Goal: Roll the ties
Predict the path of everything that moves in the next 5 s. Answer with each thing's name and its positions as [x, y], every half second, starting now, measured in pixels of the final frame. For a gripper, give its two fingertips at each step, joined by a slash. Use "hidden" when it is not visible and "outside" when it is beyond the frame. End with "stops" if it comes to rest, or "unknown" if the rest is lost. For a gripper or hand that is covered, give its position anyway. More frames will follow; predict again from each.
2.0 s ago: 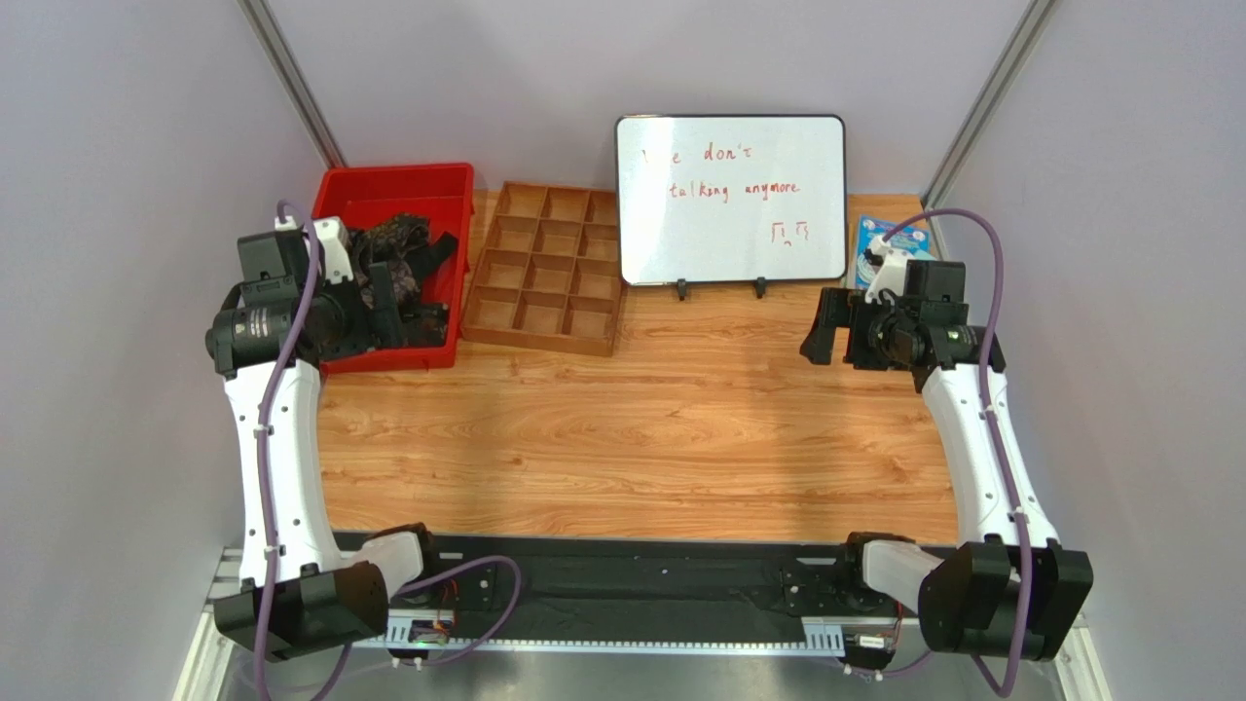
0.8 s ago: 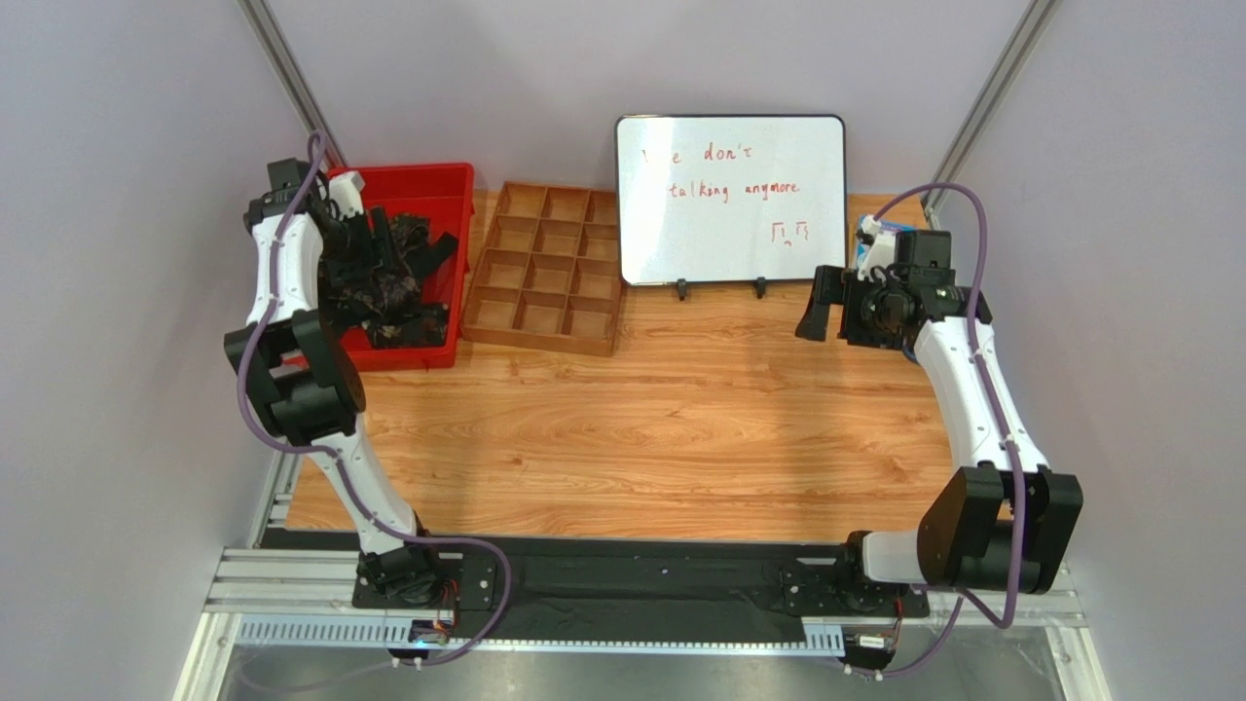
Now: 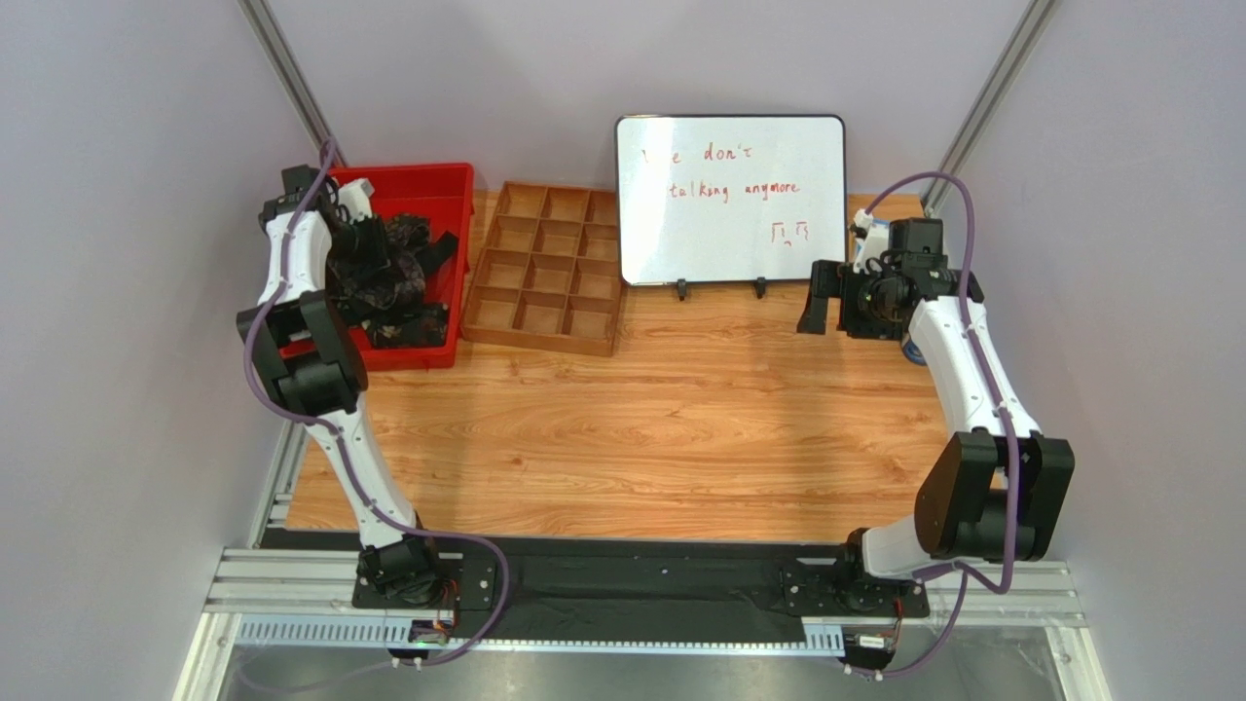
dark patterned tie: [386, 273] [384, 269] [370, 244] [484, 336] [594, 403] [607, 398] [607, 397] [684, 399] [713, 403] stops
robot's left gripper: [395, 281]/[404, 278] [401, 254]/[401, 254] [391, 218]/[391, 218] [536, 347]/[536, 347] [675, 383]/[681, 401] [490, 329]/[512, 346] [447, 330]/[476, 340] [485, 342]/[507, 373] [558, 366]/[554, 400] [579, 379]/[569, 407] [574, 396]/[571, 404]
robot's right gripper: [801, 330]/[852, 335] [802, 326]/[854, 330] [804, 320]/[855, 323] [817, 325]/[868, 331] [825, 339]/[872, 349] [733, 384]/[773, 369] [680, 433]/[688, 425] [795, 397]/[795, 397] [821, 418]/[821, 418] [821, 415]/[821, 415] [824, 404]/[824, 404]

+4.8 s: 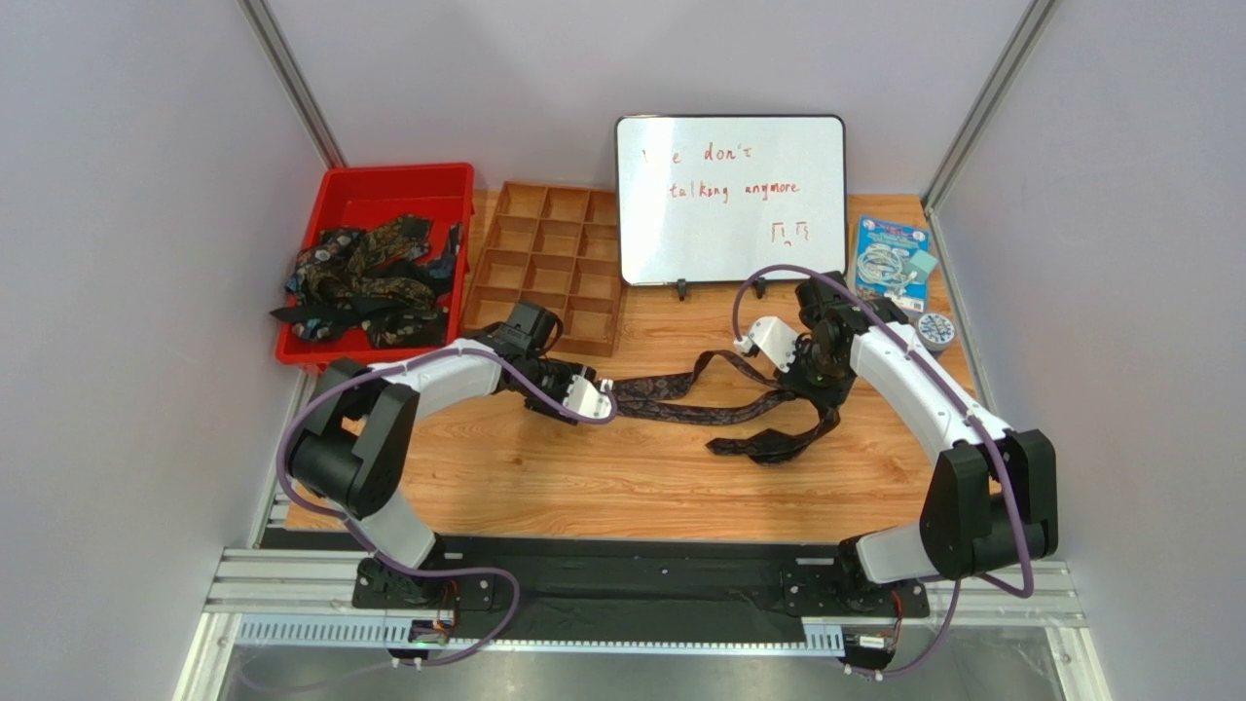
dark patterned tie: [718, 405] [717, 413] [714, 465] [713, 444] [713, 423] [713, 420] [713, 415] stops
robot's left gripper: [577, 388]/[569, 410] [574, 368]/[574, 368] [523, 458]/[523, 458] [528, 426]/[528, 426] [511, 392]/[518, 413] [514, 404]/[520, 427] [510, 400]/[515, 417] [511, 391]/[519, 416] [511, 401]/[517, 422] [516, 404]/[521, 427] [520, 409]/[524, 432]
robot's right gripper: [823, 407]/[823, 407] [839, 393]/[839, 393] [870, 468]/[870, 468] [818, 414]/[817, 404] [864, 390]/[892, 363] [866, 429]/[872, 424] [861, 392]/[884, 377] [841, 426]/[860, 414] [842, 413]/[842, 413] [830, 408]/[853, 387] [840, 422]/[840, 422]

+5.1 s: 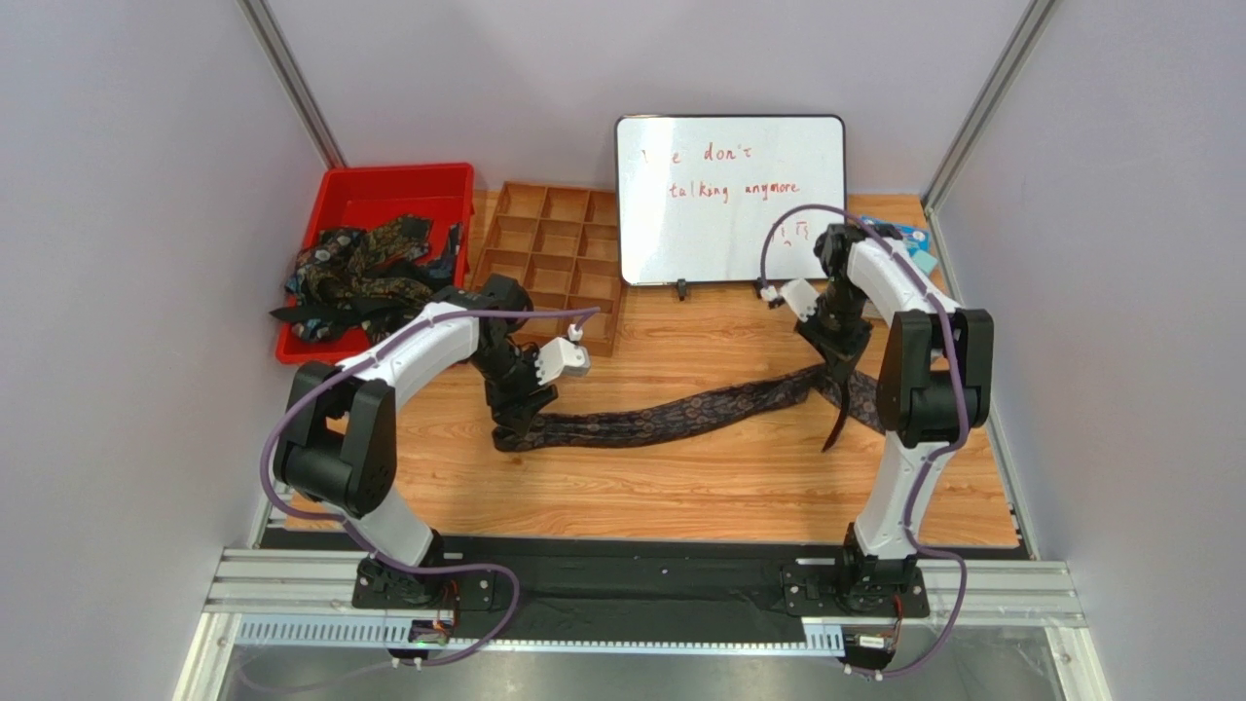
dark patterned tie: [716, 407] [713, 384] [713, 384] [728, 389] [748, 410] [760, 423] stops
robot's left gripper: [523, 412]/[526, 433] [540, 404]/[541, 430] [542, 426]/[540, 456] [519, 459]/[519, 461] [504, 454]/[504, 454] [509, 420]/[505, 447] [545, 402]/[541, 438] [538, 416]/[532, 446] [527, 427]/[527, 427] [508, 427]/[508, 437] [514, 414]/[514, 438]
robot's right gripper: [845, 380]/[845, 380] [843, 377]/[854, 359] [840, 370]/[858, 345] [858, 392]/[860, 389] [888, 451]/[888, 449] [879, 415]/[888, 396] [867, 417]/[881, 401] [868, 430]/[884, 416] [875, 433]/[894, 418] [885, 435]/[901, 420] [858, 392]/[874, 372]

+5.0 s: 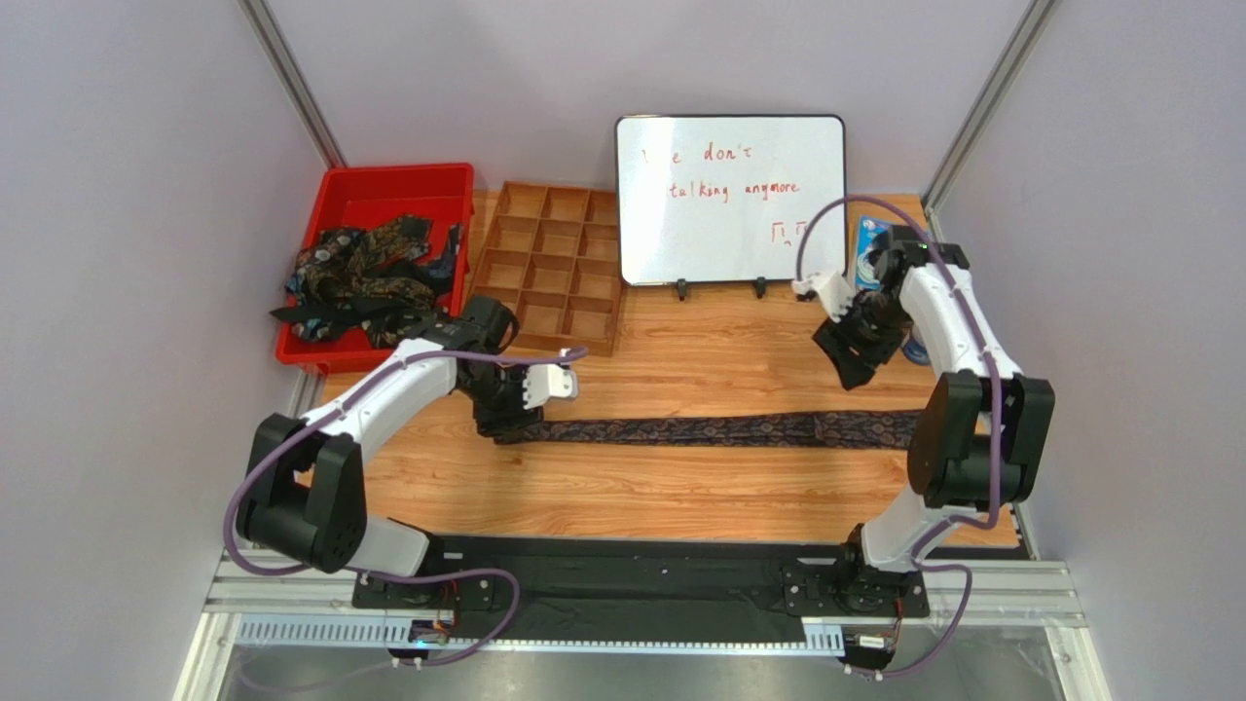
dark patterned tie: [763, 428] [763, 428] [763, 428] [786, 430] [802, 438] [802, 438] [806, 438] [817, 438] stops
robot's left gripper: [513, 413]/[514, 437] [480, 348]/[516, 399] [485, 384]/[513, 430] [501, 423]/[507, 465] [533, 404]/[532, 438] [546, 409]/[540, 448] [550, 421]/[542, 459] [563, 419]/[558, 458] [576, 433]/[571, 466] [574, 442]/[572, 464] [575, 441]/[575, 453]
robot's right gripper: [847, 389]/[863, 369] [683, 375]/[702, 327] [647, 441]/[645, 396] [690, 443]/[687, 419] [680, 421]/[689, 385] [617, 414]/[622, 412] [600, 441]/[603, 441] [629, 452]/[632, 453] [634, 453]/[636, 454] [633, 444]/[636, 444] [631, 454]/[633, 455]

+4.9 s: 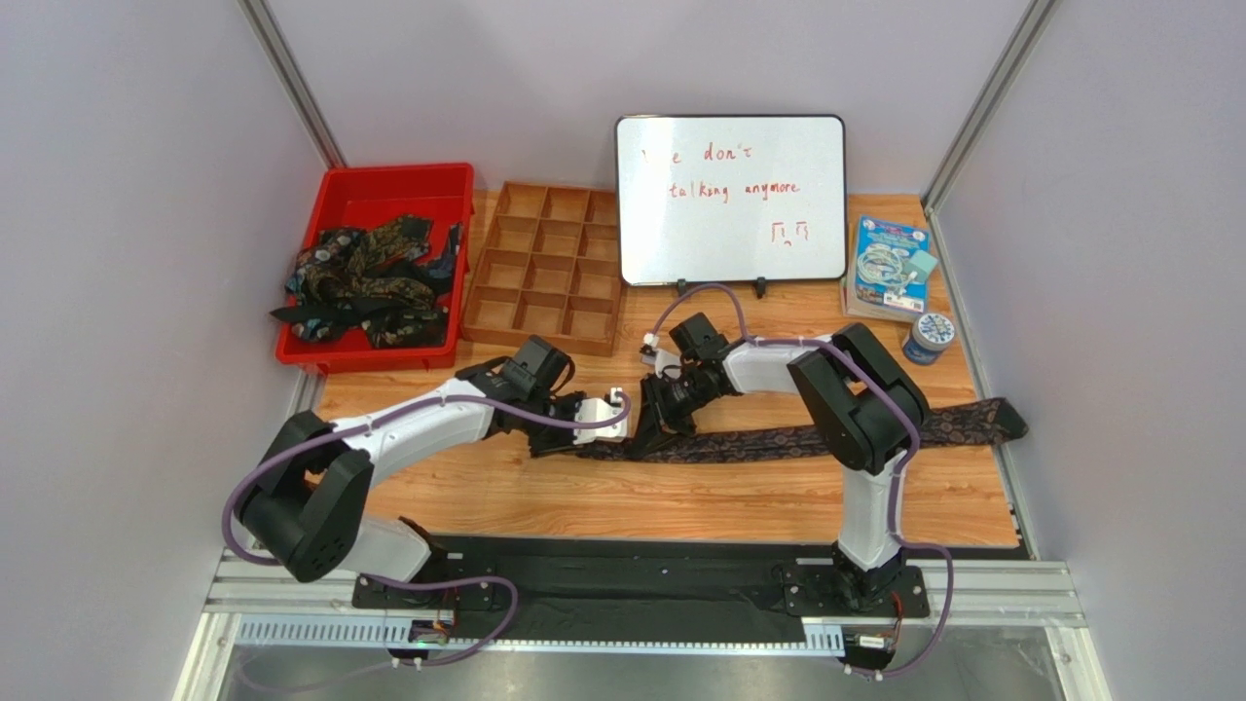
robot's left gripper: [574, 441]/[573, 454] [609, 423]/[609, 434] [612, 427]/[611, 439] [615, 436]/[613, 450] [626, 435]/[623, 451] [630, 433]/[626, 453] [618, 430]/[613, 463] [628, 436]/[627, 448] [637, 434]/[635, 445] [635, 430]/[632, 456] [639, 422]/[633, 467]
robot's right gripper: [631, 455]/[634, 455] [622, 452]/[625, 453] [647, 426]/[653, 428] [649, 442]/[657, 446] [661, 431]/[675, 438] [652, 443]/[658, 447] [656, 448]/[656, 448] [657, 435]/[666, 441] [661, 432]/[672, 440] [667, 446]/[668, 446] [671, 451]/[671, 451]

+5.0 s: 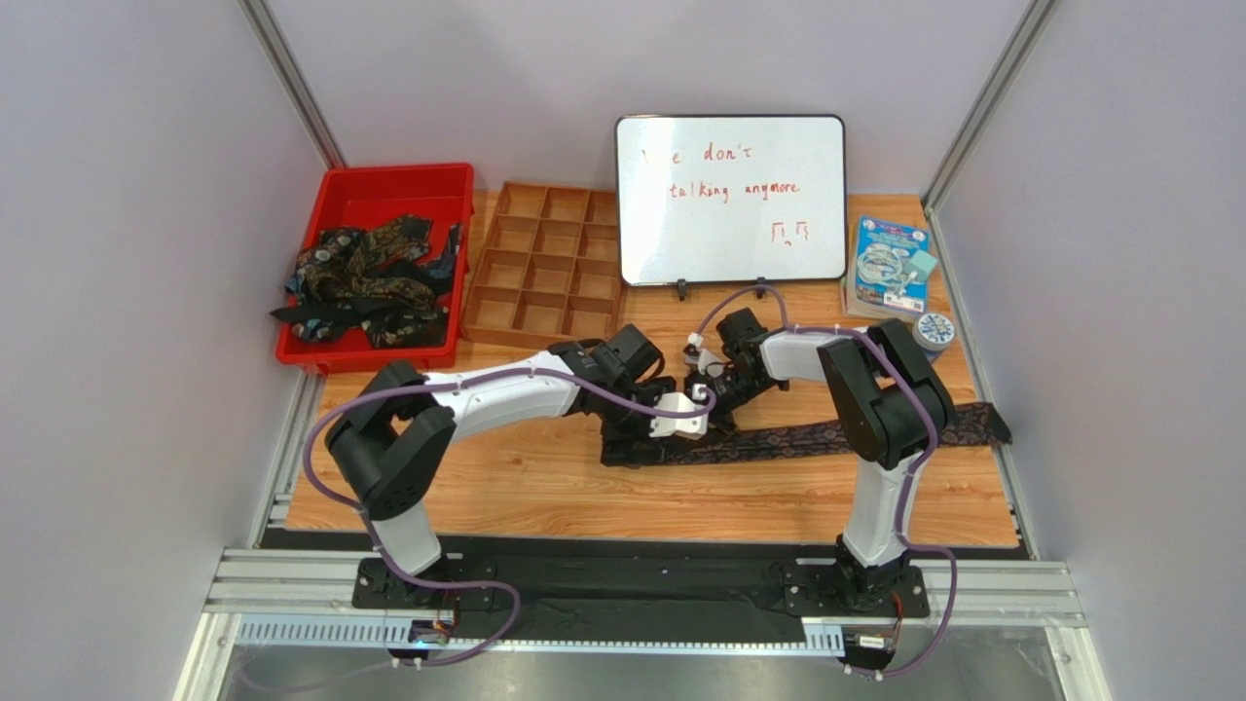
robot's left gripper: [644, 422]/[638, 468] [635, 443]/[632, 457] [634, 435]/[625, 469] [642, 436]/[637, 461] [640, 432]/[635, 455] [616, 424]/[612, 457] [631, 422]/[628, 442] [622, 427]/[618, 455] [638, 427]/[636, 440] [659, 433]/[657, 445] [653, 443]/[651, 453]

